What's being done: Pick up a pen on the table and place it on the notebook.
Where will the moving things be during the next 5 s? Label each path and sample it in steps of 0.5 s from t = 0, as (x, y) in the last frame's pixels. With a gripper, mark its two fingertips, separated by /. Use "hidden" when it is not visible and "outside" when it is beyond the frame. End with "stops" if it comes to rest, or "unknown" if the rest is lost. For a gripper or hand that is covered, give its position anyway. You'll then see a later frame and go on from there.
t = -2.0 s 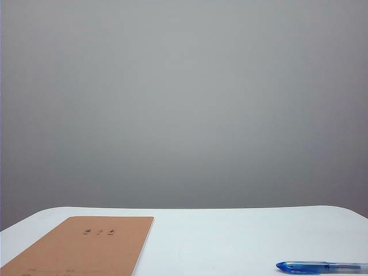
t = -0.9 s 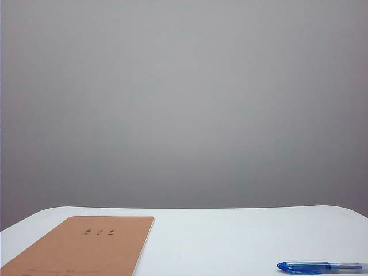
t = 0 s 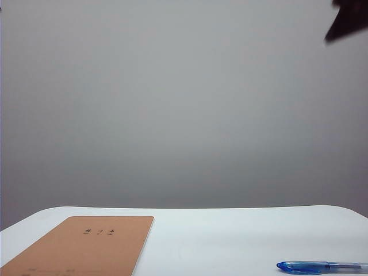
blue pen: (333, 268) (333, 268) (333, 268) (333, 268) (333, 268) (328, 263) (317, 246) (281, 220) (195, 187) (129, 183) (103, 213)
robot's left gripper: (2, 17)/(2, 17) (26, 63)/(26, 63) (86, 105)/(86, 105) (94, 99)/(94, 99) (93, 109)/(93, 109) (99, 107)/(99, 107) (101, 104)/(101, 104) (104, 100)/(104, 100) (49, 74)/(49, 74) (27, 59)/(27, 59) (15, 64)/(15, 64)
robot's right gripper: (322, 48)/(323, 48) (320, 132)/(320, 132) (339, 189)/(338, 188) (364, 223)/(351, 217) (354, 266)/(338, 255) (347, 273)/(337, 263) (338, 270)/(336, 268) (294, 202)/(293, 200) (204, 191)/(204, 189) (101, 158)/(104, 157) (92, 225)/(95, 224)

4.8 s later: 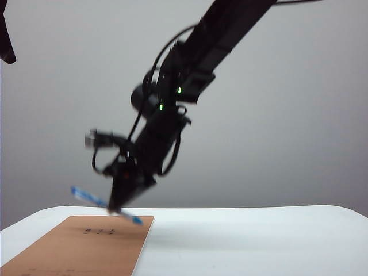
blue pen: (106, 205) (96, 230) (90, 241) stops
robot's left gripper: (15, 64)/(15, 64) (16, 64)/(16, 64) (16, 65)/(16, 65) outside outside outside outside outside outside outside outside
robot's right gripper: (106, 212)/(109, 211) (96, 244)/(99, 243) (78, 243)/(109, 229) (149, 92)/(156, 93) outside outside outside outside outside outside outside

